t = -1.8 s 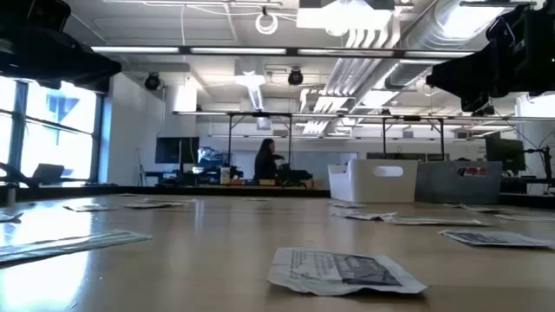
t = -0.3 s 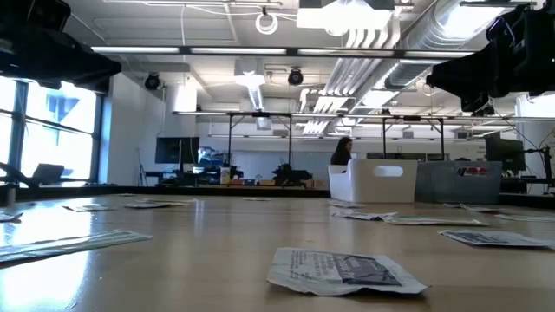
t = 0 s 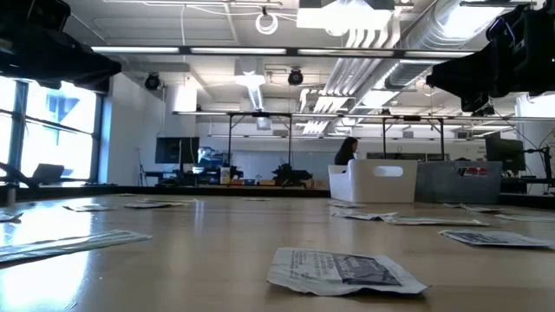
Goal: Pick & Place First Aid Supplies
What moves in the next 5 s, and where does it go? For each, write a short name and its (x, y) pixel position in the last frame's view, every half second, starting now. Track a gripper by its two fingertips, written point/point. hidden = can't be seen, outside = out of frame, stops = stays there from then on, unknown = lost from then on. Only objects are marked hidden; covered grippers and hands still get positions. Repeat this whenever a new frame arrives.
white and blue wipe packet: (364, 216) (364, 216) (364, 216) (364, 216) (364, 216) (364, 216) (364, 216) (364, 216) (364, 216) (355, 215) (347, 214)
robot's right gripper: (433, 72)/(427, 79) (433, 72)/(427, 79) (433, 72)/(427, 79) (435, 62)/(428, 72) outside/(461, 2) (480, 0)/(453, 22) (396, 94)/(383, 102) (344, 192)/(339, 192) (337, 189)/(330, 190) (342, 216)/(330, 213) (333, 215)/(324, 212)

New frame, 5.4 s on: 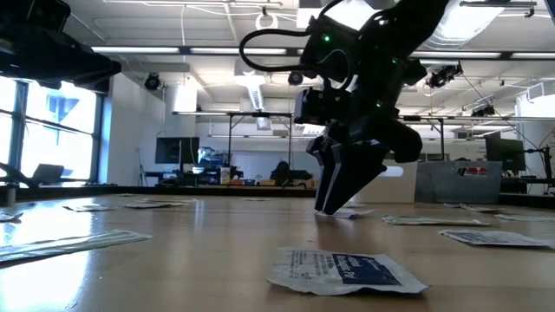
white and blue wipe packet: (344, 213) (345, 213) (349, 213) (348, 213) (343, 211) (343, 186) (347, 130) (356, 113) hidden hidden hidden
robot's right gripper: (331, 212)/(323, 210) (330, 211)/(321, 208) (336, 209)/(327, 206) (332, 217)/(322, 215) (332, 219)/(330, 218) (333, 207)/(333, 207) (333, 130)/(333, 130) (350, 125)/(350, 125) (365, 165)/(365, 165) (367, 175)/(367, 175) (359, 180)/(359, 180)

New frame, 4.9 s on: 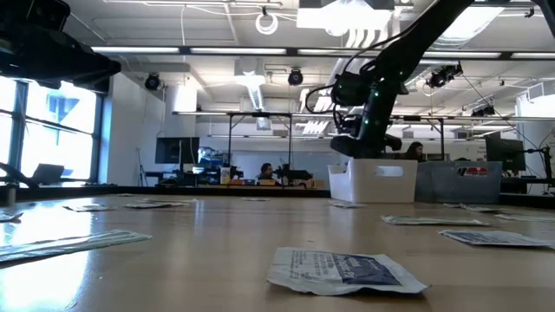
robot's right gripper: (358, 178)/(358, 178) (353, 166)/(359, 165) (364, 102)/(367, 105) (459, 143)/(461, 142) (448, 191)/(456, 189) (442, 202)/(450, 201) (440, 206)/(446, 206) (431, 201)/(437, 200) (434, 206)/(440, 206) (433, 202)/(439, 201) (431, 206)/(435, 205)

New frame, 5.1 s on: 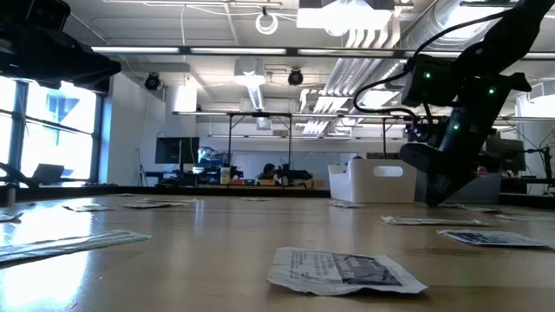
small white wipe packet: (448, 205) (435, 192) (384, 132) (360, 112) hidden hidden hidden hidden hidden hidden hidden
robot's right gripper: (432, 206)/(434, 205) (423, 196)/(423, 196) (371, 127)/(371, 127) (356, 137)/(356, 137) (358, 175)/(359, 175) (355, 150)/(360, 150) (444, 122)/(447, 123) (541, 181)/(545, 180) (553, 205)/outside (547, 211)/(550, 211) outside

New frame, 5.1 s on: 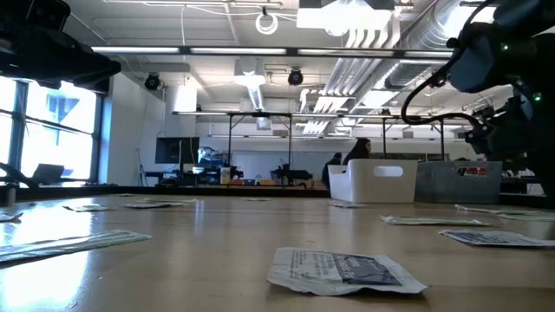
white square packet: hidden hidden (542, 212) (466, 149) (394, 121) (359, 134) hidden hidden hidden hidden hidden
robot's right gripper: outside (551, 217)/outside (535, 214)/(536, 214) (510, 159)/(511, 159) (365, 92)/(365, 92) (362, 163)/(362, 163) (360, 178)/(363, 177) (360, 129)/(364, 129) (445, 158)/(450, 157) (448, 203)/(454, 201) (452, 212)/(457, 211)

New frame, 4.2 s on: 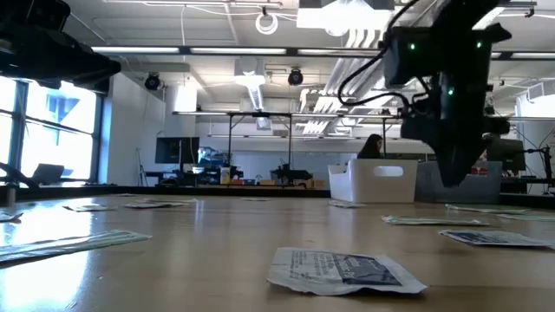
long wrapped bandage: (486, 209) (486, 209) (486, 209) (474, 188) (454, 153) (438, 125) hidden hidden hidden hidden hidden
robot's right gripper: (451, 186)/(457, 184) (448, 205)/(454, 204) (453, 213)/(457, 211) (446, 200)/(446, 200) (400, 106)/(400, 106) (430, 131)/(430, 131) (429, 159)/(430, 158) (428, 159)/(433, 155) (423, 142)/(428, 141) (484, 180)/(489, 179) (503, 210)/(508, 206)

